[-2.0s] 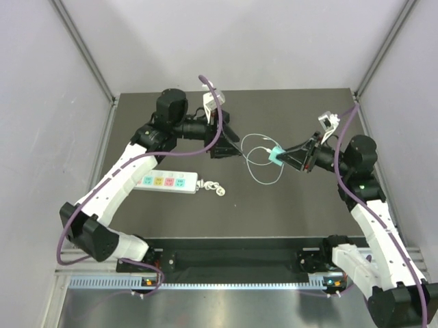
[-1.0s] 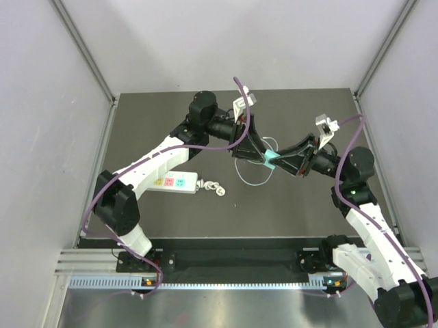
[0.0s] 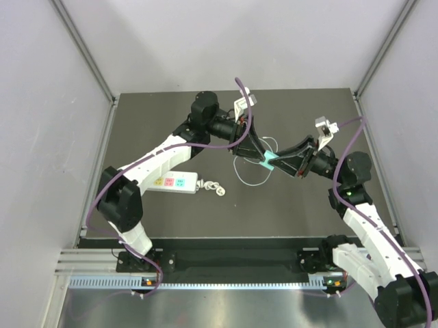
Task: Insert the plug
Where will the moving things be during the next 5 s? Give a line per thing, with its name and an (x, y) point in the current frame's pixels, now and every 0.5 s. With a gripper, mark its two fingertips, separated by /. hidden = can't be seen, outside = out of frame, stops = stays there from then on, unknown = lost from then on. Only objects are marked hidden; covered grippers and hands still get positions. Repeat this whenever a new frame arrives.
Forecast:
teal charger with white cable: (268, 160) (267, 157) (250, 146) (220, 122) (187, 131) (159, 155) (153, 163) (155, 173) (156, 176) (157, 176) (156, 170)
robot's left gripper: (267, 156)/(265, 159) (265, 152)/(265, 154) (244, 142)/(247, 143) (213, 120)/(219, 118) (169, 127)/(174, 121) (148, 160)/(150, 153) (150, 166)/(151, 160) (152, 176)/(153, 171) (153, 180)/(154, 174) (153, 180)/(154, 174) (153, 172)/(154, 166)
robot's right gripper: (269, 159)/(270, 156) (268, 156)/(272, 151) (284, 147)/(297, 138) (281, 151)/(297, 146) (278, 153)/(294, 148) (277, 158)/(294, 152) (279, 158)/(296, 152) (279, 158)/(296, 152) (279, 158)/(296, 152) (279, 159)/(296, 153) (276, 159)/(292, 154)

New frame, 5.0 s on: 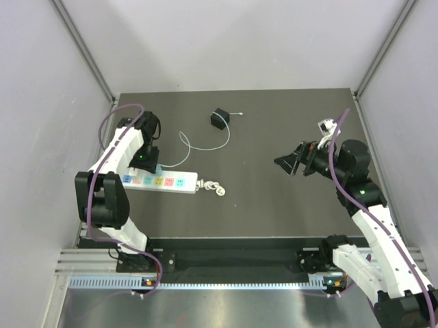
robot's left gripper: (153, 172)/(154, 166) (153, 177)/(155, 171) (154, 177)/(155, 171) (154, 178)/(155, 172) (155, 180)/(156, 174) (154, 178)/(156, 173) (149, 172)/(159, 153) (139, 154)/(156, 135) (166, 139)/(182, 132) (181, 158)/(191, 158) (179, 162)/(190, 160)
robot's right gripper: (275, 159)/(292, 155) (274, 158)/(291, 155) (274, 158)/(291, 155) (276, 158)/(293, 154) (276, 158)/(293, 155) (276, 158)/(292, 155) (278, 158)/(294, 156) (283, 165)/(301, 164) (291, 154)/(311, 156) (269, 139)/(293, 140) (238, 118)/(260, 114)

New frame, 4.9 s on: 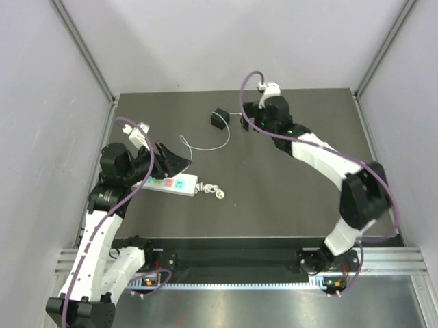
black cube plug adapter: (220, 118) (220, 118) (220, 118) (220, 118) (220, 118) (220, 118) (220, 118) (221, 118) (228, 119) (248, 125) (240, 151)
robot's left gripper: (180, 162)/(191, 160) (175, 160)/(187, 155) (175, 158)/(188, 152) (178, 158)/(190, 152) (178, 156)/(190, 150) (177, 154)/(189, 148) (179, 154)/(191, 147) (183, 155)/(194, 148) (181, 153)/(193, 147) (191, 147)/(204, 142) (217, 150)/(230, 151)
robot's right gripper: (242, 121)/(264, 117) (231, 134)/(249, 127) (216, 116)/(233, 110) (216, 120)/(233, 112) (213, 124)/(227, 112) (214, 123)/(226, 112) (214, 121)/(225, 112) (216, 123)/(225, 115) (223, 125)/(232, 117) (253, 115)/(265, 106) (237, 159)/(247, 145)

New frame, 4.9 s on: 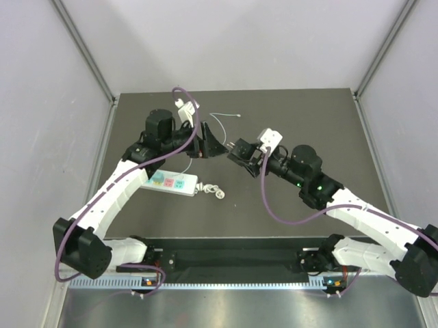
black cube plug adapter: (240, 152) (235, 150) (235, 150) (234, 153) (235, 160) (239, 166) (241, 155) (242, 146) stops
robot's left gripper: (215, 150)/(228, 150) (220, 149)/(231, 150) (229, 155)/(235, 152) (228, 153)/(233, 156) (232, 160)/(234, 173) (237, 160)/(236, 177) (242, 155)/(241, 167) (241, 145)/(240, 149) (243, 151)/(242, 151) (244, 154)/(242, 153) (240, 151)/(243, 148)
robot's right gripper: (239, 159)/(249, 145) (232, 158)/(242, 144) (230, 158)/(240, 144) (246, 169)/(260, 145) (252, 183)/(265, 154) (251, 186)/(264, 156) (249, 182)/(266, 153) (245, 165)/(265, 137) (235, 162)/(250, 135) (236, 159)/(247, 140) (235, 156)/(245, 139)

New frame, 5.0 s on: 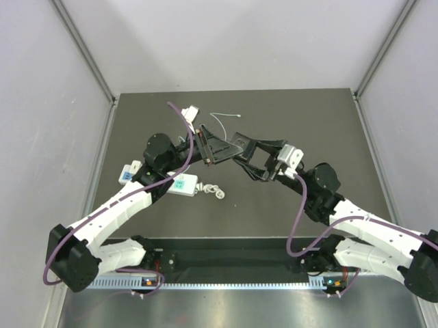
black cube plug adapter: (242, 148) (243, 152) (242, 146) (242, 143) (243, 139) (243, 140) (241, 140) (231, 136) (215, 141) (198, 167) (184, 180)
robot's left gripper: (240, 151)/(243, 148) (239, 153)/(242, 151) (239, 142)/(239, 147) (241, 134)/(240, 141) (240, 133)/(240, 140) (241, 134)/(241, 141) (238, 139)/(239, 146) (213, 143)/(225, 149) (161, 127)/(179, 117) (151, 154)/(162, 136) (143, 152)/(156, 135)
robot's right gripper: (235, 156)/(245, 139) (235, 161)/(245, 143) (251, 163)/(263, 145) (254, 144)/(259, 138) (254, 139)/(258, 132) (246, 141)/(250, 134) (242, 142)/(246, 136) (235, 141)/(244, 133) (212, 135)/(223, 127) (191, 178)/(197, 165) (183, 187)/(187, 174)

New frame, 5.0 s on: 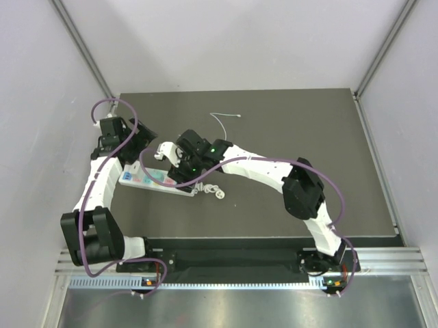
robot's left gripper: (142, 152)/(156, 135) (134, 156)/(148, 138) (131, 156)/(143, 138) (130, 157)/(142, 138) stops

